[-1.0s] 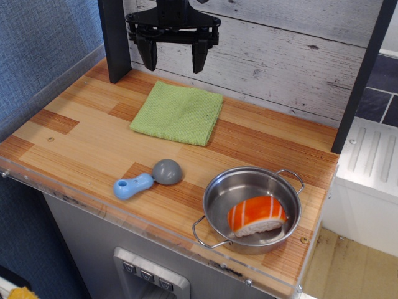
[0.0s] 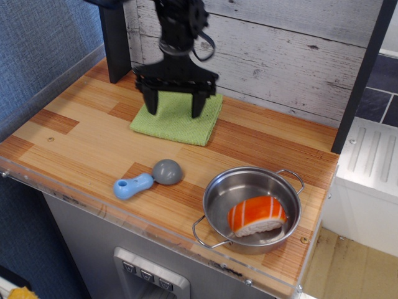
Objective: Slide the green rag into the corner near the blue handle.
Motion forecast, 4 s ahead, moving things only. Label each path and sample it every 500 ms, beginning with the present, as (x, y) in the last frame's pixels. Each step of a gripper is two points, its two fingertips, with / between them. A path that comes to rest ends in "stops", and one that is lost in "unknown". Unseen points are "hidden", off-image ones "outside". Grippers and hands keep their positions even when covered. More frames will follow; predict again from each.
green rag: (178, 113) (180, 112) (177, 110) (137, 113) (95, 120) (74, 143) (71, 148) stops
black robot gripper: (152, 114)/(195, 117) (162, 123)/(202, 125) (159, 123)/(199, 124) (118, 126)/(159, 125) (76, 134)/(119, 130) (53, 161)/(99, 154) (49, 164)/(96, 156) (45, 134)/(95, 125) (31, 102)/(85, 90)

